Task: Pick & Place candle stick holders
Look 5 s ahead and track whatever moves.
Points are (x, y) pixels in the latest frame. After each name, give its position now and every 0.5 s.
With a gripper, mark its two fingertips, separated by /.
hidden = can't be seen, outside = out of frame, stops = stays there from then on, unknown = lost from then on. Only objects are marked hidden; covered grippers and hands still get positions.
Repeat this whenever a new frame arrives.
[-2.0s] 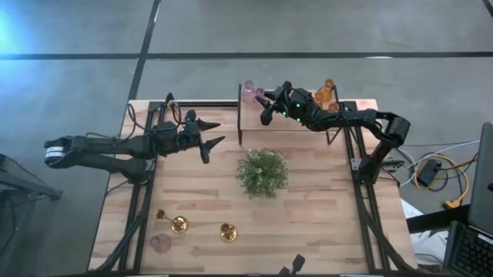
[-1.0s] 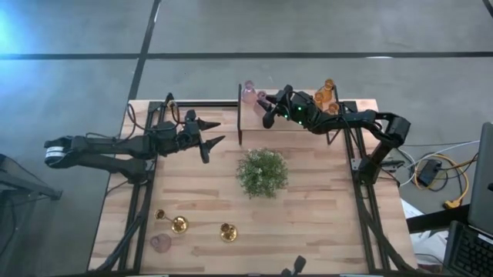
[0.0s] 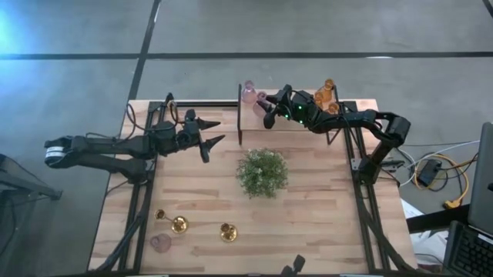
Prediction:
robot's left gripper: (220, 123)/(225, 134) (220, 123)/(225, 134) (220, 123)/(225, 134) (220, 123)/(225, 134) (219, 114)/(223, 126) (201, 121)/(203, 134) (187, 156)/(190, 166) (167, 175)/(171, 183) (153, 184)/(158, 192) (165, 169)/(169, 178) (155, 183)/(157, 193)
robot's right gripper: (257, 101)/(260, 97) (256, 102)/(261, 96) (259, 103)/(264, 96) (274, 107)/(279, 99) (300, 153)/(295, 141) (286, 180)/(281, 171) (284, 180)/(280, 172) (283, 179)/(279, 171) (282, 176)/(278, 169) (253, 178)/(251, 172) (244, 181)/(241, 175)

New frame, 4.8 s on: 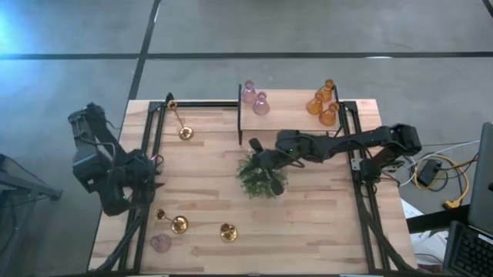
gold candlestick holder: (172, 222) (172, 222) (172, 222) (172, 222) (172, 222) (172, 221) (172, 211) (178, 182) (193, 150) (221, 140) (231, 139)
robot's left gripper: (161, 174)/(164, 184) (146, 197)/(149, 207) (151, 218)/(152, 228) (160, 216)/(162, 227) (163, 214)/(165, 225) (167, 209)/(170, 220) (171, 211)/(171, 211) (177, 175)/(178, 176) (191, 144)/(191, 144) (223, 134)/(223, 135) (242, 139)/(242, 139)
robot's right gripper: (244, 182)/(241, 176) (244, 175)/(241, 170) (242, 166)/(240, 161) (242, 166)/(240, 162) (242, 167)/(240, 162) (243, 166)/(241, 162) (243, 166)/(242, 162) (244, 167)/(243, 163) (242, 161)/(241, 157) (240, 157)/(239, 152) (239, 151)/(238, 143)

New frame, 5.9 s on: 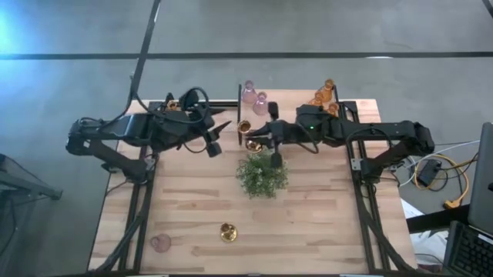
gold candlestick holder: (250, 137) (269, 101) (285, 70) (283, 64) (278, 69) (275, 73) (273, 75) stops
robot's left gripper: (225, 109)/(230, 119) (203, 109)/(211, 120) (209, 121)/(216, 131) (208, 125)/(215, 134) stops
robot's right gripper: (245, 136)/(245, 136) (276, 102)/(276, 101) (281, 67)/(281, 67) (280, 62)/(280, 62) (276, 68)/(276, 68) (272, 72)/(272, 72) (271, 74)/(271, 74) (269, 76)/(270, 76) (268, 78)/(269, 78) (267, 80)/(270, 77) (269, 81)/(276, 75)

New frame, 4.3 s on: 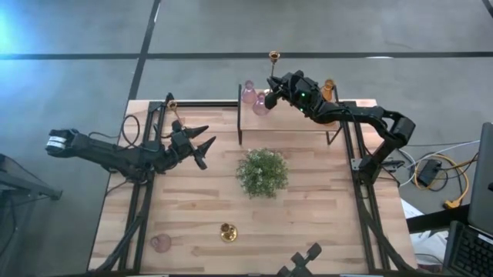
pink glass vase: (161, 243) (161, 243) (161, 243) (161, 243) (161, 243) (161, 243) (161, 243) (161, 243) (168, 239) (178, 232) (189, 226)
robot's left gripper: (209, 126)/(215, 135) (209, 126)/(215, 136) (210, 128)/(216, 137) (211, 136)/(216, 147) (180, 165)/(182, 176) (157, 197)/(158, 210) (151, 214)/(152, 227) (156, 234)/(156, 247) (156, 231)/(156, 244) (163, 228)/(164, 237) (184, 221)/(184, 223)
robot's right gripper: (267, 79)/(269, 77) (268, 79)/(274, 74) (274, 88)/(281, 81) (283, 117)/(286, 109) (279, 132)/(281, 125) (277, 133)/(279, 126) (275, 129)/(277, 122) stops

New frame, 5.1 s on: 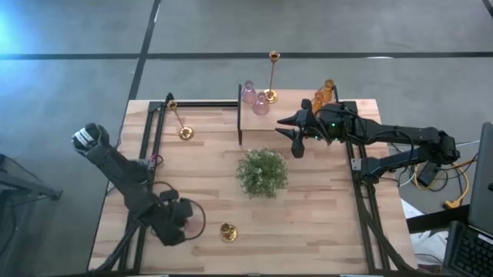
pink glass vase: (190, 225) (198, 204) (206, 183) (219, 157) (230, 141) (236, 134) (240, 130) (243, 128) (247, 125) (254, 117) (255, 113)
robot's left gripper: (186, 220)/(186, 221) (193, 202)/(194, 203) (199, 176)/(200, 176) (210, 152)/(211, 153) (224, 132)/(225, 133) (229, 127)/(230, 128) (232, 126)/(233, 127) (233, 126)/(233, 127) (215, 100)/(222, 110) (214, 91)/(222, 101) (213, 105)/(220, 114)
robot's right gripper: (275, 129)/(277, 123) (275, 131)/(277, 126) (274, 135)/(274, 130) (266, 143)/(266, 138) (245, 142)/(246, 135) (233, 142)/(235, 131) (230, 131)/(234, 122) (232, 127)/(235, 121) (239, 122)/(243, 116) (249, 111)/(253, 107) (248, 108)/(252, 104)

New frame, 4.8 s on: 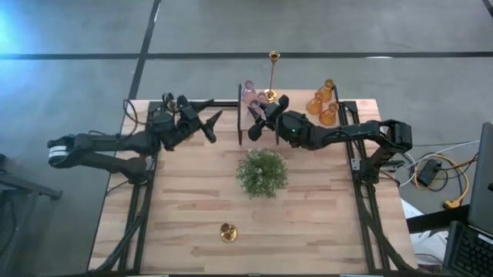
robot's left gripper: (214, 99)/(222, 109) (212, 113)/(220, 121) stops
robot's right gripper: (248, 107)/(253, 103) (249, 109)/(253, 105) (249, 113)/(252, 109) (245, 111)/(248, 107) stops

